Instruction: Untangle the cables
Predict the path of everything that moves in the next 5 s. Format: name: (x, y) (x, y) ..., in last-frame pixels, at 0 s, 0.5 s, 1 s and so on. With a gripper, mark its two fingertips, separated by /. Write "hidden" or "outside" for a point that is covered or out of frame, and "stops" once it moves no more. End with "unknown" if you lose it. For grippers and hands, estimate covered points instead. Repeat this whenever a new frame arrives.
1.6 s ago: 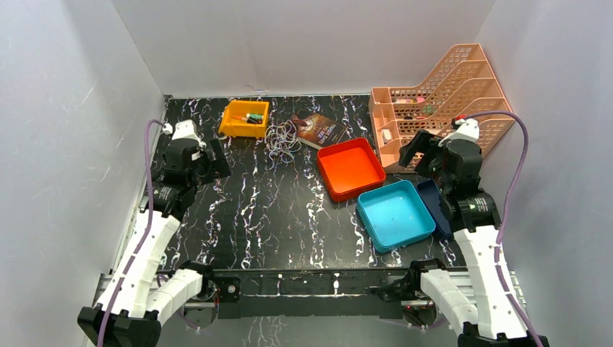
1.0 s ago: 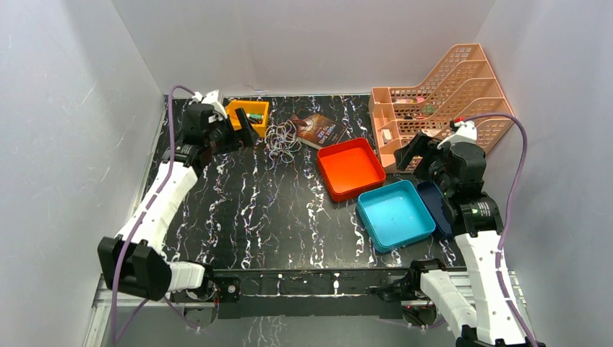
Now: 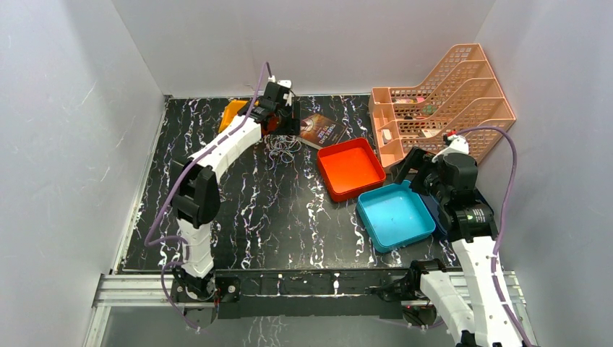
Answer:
white cable: (282, 141) (282, 142) (282, 143) (274, 155) (263, 173) (255, 188) (255, 189) (255, 189) (255, 188) (254, 186) (254, 183)
pale pink cable: (282, 145) (282, 146) (282, 146) (274, 159) (263, 177) (254, 192) stops
thin dark brown cable: (284, 143) (284, 144) (284, 144) (279, 155) (272, 170) (266, 182) stops
robot's left gripper: (279, 131)/(297, 131) (280, 125)/(300, 126) (282, 126)/(304, 130) (282, 147)/(289, 149) (267, 165)/(269, 166) (253, 177)/(262, 179) (248, 173)/(267, 176) (245, 174)/(266, 177) (260, 176)/(273, 179) (267, 175)/(275, 177) (267, 174)/(268, 175)
robot's right gripper: (392, 167)/(418, 175) (393, 170)/(418, 179) (393, 173)/(418, 181) (391, 174)/(416, 182) (388, 178)/(412, 186) (382, 182)/(405, 191) (377, 185)/(398, 197) (359, 188)/(379, 193) (354, 187)/(372, 188) (357, 188)/(376, 189) (359, 188)/(378, 189)

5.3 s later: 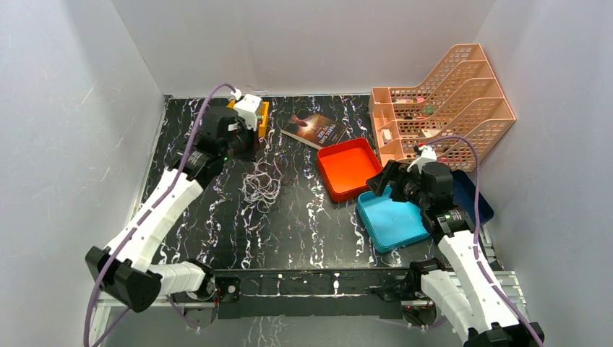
white cable: (260, 180) (263, 181) (265, 182) (266, 182) (266, 179) (263, 160) (259, 148) (255, 137) (252, 121) (255, 116) (256, 117)
pale pink cable: (261, 190) (266, 197) (269, 201) (270, 201) (270, 201) (273, 203) (275, 205) (275, 208) (278, 213) stops
thin dark brown cable: (265, 185) (270, 192) (272, 196) (273, 197) (274, 194) (275, 191) (277, 192) (278, 195) stops
robot's left gripper: (260, 145)/(261, 146) (258, 127)/(259, 128) (259, 132)/(261, 132) (262, 134)/(263, 134) (263, 129)/(264, 129) (247, 97)/(249, 98) (238, 66)/(240, 66) (232, 36)/(234, 36) (223, 2)/(225, 2) (233, 9)/(235, 9) (237, 15)/(239, 15)
robot's right gripper: (367, 180)/(389, 184) (324, 182)/(339, 168) (274, 178)/(287, 153) (250, 161)/(263, 134) (248, 154)/(255, 142) (259, 177)/(265, 169) (272, 194)/(279, 187) (283, 209)/(290, 203) (286, 215)/(296, 206) (295, 206)/(307, 192) (291, 193)/(305, 177)

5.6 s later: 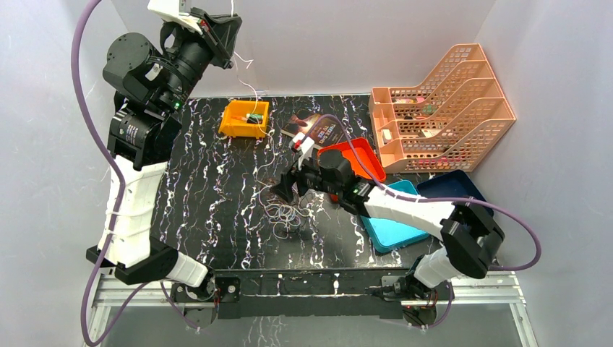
white cable: (258, 118) (259, 122) (260, 126) (261, 143) (260, 154) (260, 151) (259, 136) (259, 132) (258, 132) (257, 117) (261, 117)
robot's left gripper: (238, 16)/(240, 16) (236, 21)/(238, 21) (241, 37)/(243, 37) (242, 80)/(243, 80) (241, 104)/(242, 104) (243, 82)/(244, 83) (244, 65)/(246, 65) (242, 68)/(244, 69) (229, 120)/(231, 120) (228, 121)/(229, 122) (238, 125)/(240, 125)
robot's right gripper: (270, 188)/(284, 172) (286, 206)/(300, 198) (293, 152)/(306, 143) (285, 136)/(306, 109) (286, 122)/(310, 101) (281, 164)/(300, 148) (264, 170)/(280, 161) (265, 166)/(265, 166) (266, 120)/(266, 120) (269, 61)/(269, 61) (273, 59)/(273, 59)

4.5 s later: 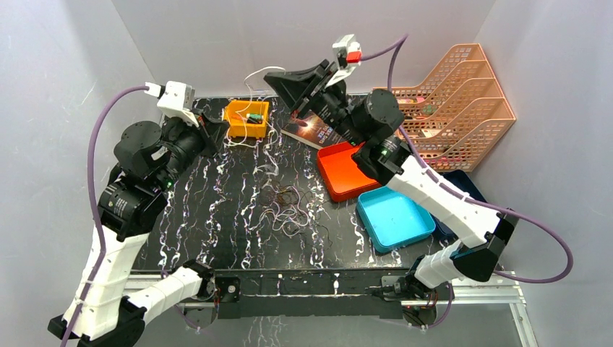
white cable: (257, 117) (261, 117) (270, 116) (278, 123) (278, 129) (278, 139) (278, 122) (270, 118) (261, 105) (251, 90) (246, 84)
robot's left gripper: (228, 122)/(229, 122) (232, 124)/(234, 125) (264, 131)/(266, 132) (281, 134)/(289, 142) (285, 131)/(295, 142) (293, 133)/(294, 134) (273, 95)/(274, 96) (271, 90)/(272, 91) (273, 92)/(274, 93) (268, 91)/(269, 91) (250, 51)/(251, 52)
robot's right gripper: (266, 74)/(266, 74) (268, 69)/(268, 69) (285, 56)/(285, 56) (277, 74)/(277, 74) (271, 82)/(271, 82) (276, 97)/(276, 97) (313, 154)/(328, 143) (286, 182)/(299, 161) (255, 160)/(265, 145) (264, 162)/(264, 162) (270, 196)/(270, 196)

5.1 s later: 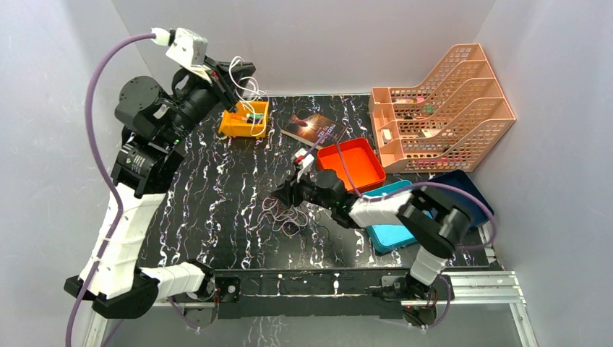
white cable: (249, 93) (256, 104) (258, 112) (260, 120) (273, 140) (277, 143) (278, 138) (279, 132) (283, 131) (298, 122) (319, 111)
robot's left gripper: (252, 64)/(254, 65) (259, 80)/(260, 81) (260, 89)/(261, 90) (266, 101)/(267, 102) (284, 126)/(285, 126) (287, 129)/(288, 130) (289, 130)/(290, 131) (291, 130)/(292, 130) (289, 130)/(294, 134) (288, 131)/(295, 138) (284, 133)/(294, 142)
robot's right gripper: (271, 192)/(277, 186) (295, 197)/(311, 184) (296, 197)/(314, 183) (297, 183)/(312, 165) (298, 165)/(312, 136) (277, 159)/(293, 136) (262, 154)/(278, 135) (266, 139)/(268, 137) (282, 132)/(282, 132) (313, 120)/(313, 120) (340, 118)/(340, 118)

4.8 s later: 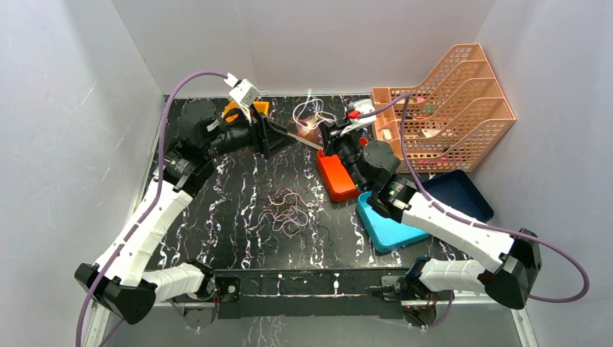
white cable: (310, 113) (328, 108) (328, 126) (358, 138) (415, 120) (463, 134) (460, 157) (452, 180) (446, 193) (444, 198) (444, 199)
robot's left gripper: (287, 131)/(295, 138) (283, 133)/(293, 142) (278, 141)/(290, 149) (276, 147)/(289, 154) (277, 148)/(290, 155) (280, 150)/(293, 157) (284, 153)/(296, 160) (286, 154)/(299, 160) (287, 153)/(300, 159) (287, 152)/(301, 157) (269, 164)/(294, 168)
robot's right gripper: (320, 119)/(320, 119) (343, 120)/(343, 120) (338, 146)/(338, 146) (364, 150)/(364, 150) (429, 145)/(429, 145) (464, 170)/(464, 170) (458, 184)/(458, 184) (450, 192)/(456, 202) (462, 179)/(472, 201) (448, 153)/(468, 174) (412, 152)/(435, 166)

